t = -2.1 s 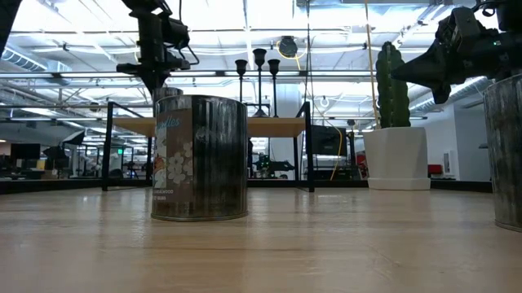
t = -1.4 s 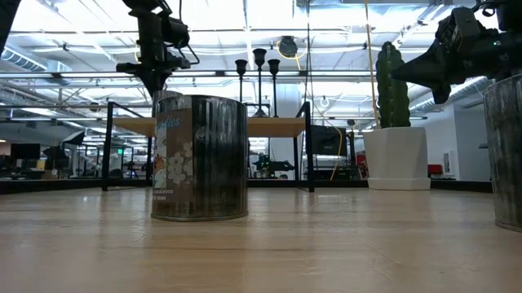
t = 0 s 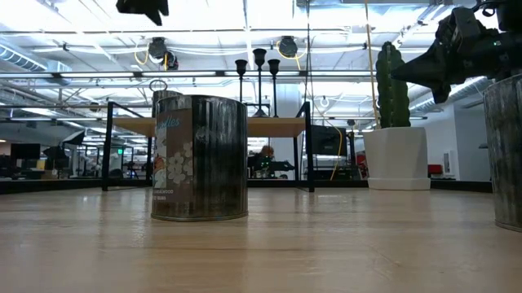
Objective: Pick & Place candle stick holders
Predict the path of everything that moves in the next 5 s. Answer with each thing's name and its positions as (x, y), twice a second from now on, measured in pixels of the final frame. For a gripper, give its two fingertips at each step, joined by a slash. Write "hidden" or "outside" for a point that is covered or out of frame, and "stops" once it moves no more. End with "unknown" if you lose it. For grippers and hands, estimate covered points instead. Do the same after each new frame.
metal candle tin with brown floral label: (200, 158) (200, 158) (200, 158) (200, 158) (200, 158) (200, 158) (201, 156) (199, 140) (189, 101) (180, 61) (175, 34)
robot's left gripper: (161, 25)/(166, 15) outside (210, 44)/(212, 31) (223, 87)/(228, 72) (193, 122)/(195, 114) (190, 147)/(193, 138) (199, 142)/(199, 141) (194, 127)/(194, 127) (166, 39)/(166, 39) (137, 18)/(137, 18) (166, 36)/(166, 36)

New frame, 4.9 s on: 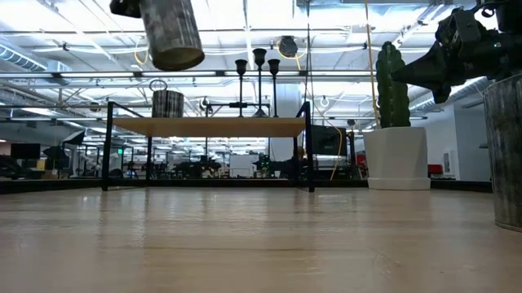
metal candle tin with brown floral label: (172, 29) (189, 51) (203, 74) (204, 97) (205, 99) (204, 104) (203, 108) stops
robot's left gripper: (161, 33)/(161, 33) (175, 42)/(175, 42) (193, 69)/(193, 69) (195, 88)/(195, 88) (193, 89)/(193, 89) (195, 99)/(195, 99) (195, 99)/(196, 99) (195, 98)/(196, 98) (191, 63)/(192, 63) (188, 21)/(189, 20) (176, 32)/(178, 31)

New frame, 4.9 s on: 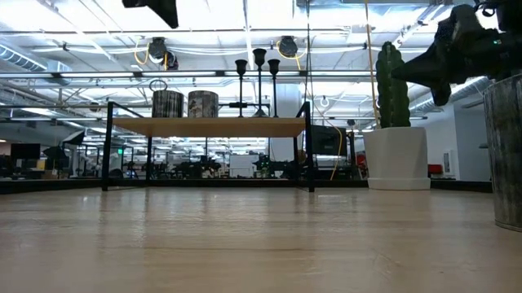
metal candle tin with orange fruit label: (520, 152) (520, 152) (520, 152) (520, 152) (520, 152) (520, 152) (520, 152) (520, 152) (520, 152) (520, 152) (510, 134)
robot's left gripper: (175, 29)/(176, 28) (170, 48)/(171, 46) (152, 65)/(153, 63) (135, 66)/(136, 64) (116, 69)/(116, 67) (104, 70)/(103, 68) (105, 79)/(105, 77) stops
robot's right gripper: (391, 75)/(391, 75) (401, 47)/(401, 47) (407, 26)/(407, 26) (409, 11)/(409, 11) (444, 18)/(444, 18) outside outside outside outside outside outside

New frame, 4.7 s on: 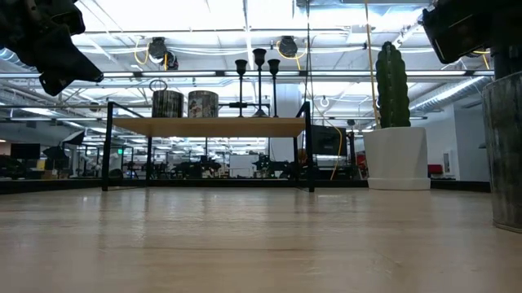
metal candle tin with orange fruit label: (520, 151) (502, 118) (391, 90) (352, 81) (313, 73) (298, 58) (299, 41) (306, 32) (305, 28) (297, 26) (293, 21)
robot's left gripper: (103, 79)/(103, 77) (101, 78)/(101, 76) (121, 50)/(117, 39) (171, 48)/(159, 12) (181, 49)/(172, 4) (192, 59)/outside (236, 66)/outside (274, 61)/outside (315, 64)/outside (322, 73)/outside (323, 66)/outside
robot's right gripper: outside (520, 123)/(520, 123) (411, 106)/(411, 106) (333, 83)/(333, 83) (328, 86)/(328, 86) (321, 79)/(321, 79) (315, 60)/(315, 60) (321, 56)/(321, 56) (316, 57)/(316, 57) (313, 55)/(313, 55) (309, 47)/(309, 47)

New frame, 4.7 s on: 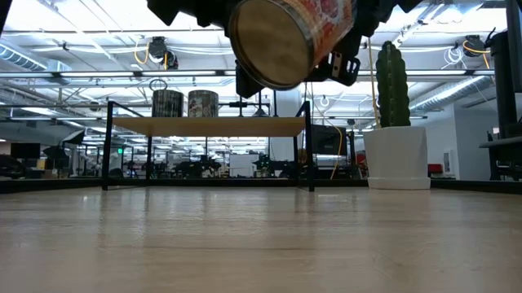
metal candle tin with orange fruit label: (294, 25) (292, 18) (239, 23) (186, 29) (164, 37) (164, 47) (167, 69) (175, 82) (178, 94) (174, 100) (173, 100)
robot's left gripper: (322, 73)/outside (323, 66)/outside (261, 100)/(281, 40) (195, 64)/(219, 39) (173, 33)/(201, 22) (168, 48)/(197, 42) (163, 75)/(192, 66) (173, 86)/(199, 77) (178, 97)/(204, 93) (172, 104)/(202, 101) (172, 104)/(201, 100)
robot's right gripper: (308, 50)/(308, 50) (309, 46)/(309, 47) (326, 32)/(324, 51) (375, 54)/(371, 69) (401, 72)/(398, 78) (414, 56)/(414, 56) (416, 53)/(416, 53) (415, 59)/(415, 59) (414, 67)/(414, 67) stops

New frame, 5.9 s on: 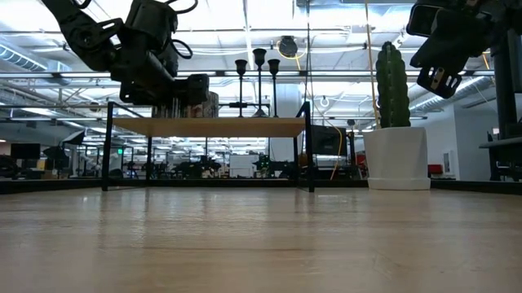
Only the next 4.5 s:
robot's left gripper: (168, 102)/(200, 100) (169, 96)/(201, 94) (164, 78)/(197, 78) (148, 37)/(181, 31) (122, 14)/outside (129, 3)/outside outside (151, 42)/(156, 5) (142, 73)/(139, 33) (134, 74)/(132, 40)
robot's right gripper: (414, 65)/(414, 65) (414, 65)/(414, 65) (414, 65)/(414, 65) (414, 65)/(414, 65) (414, 65)/(414, 65) (413, 64)/(413, 64) (396, 31)/(396, 31) (396, 30)/(396, 30) (406, 19)/(406, 19) outside

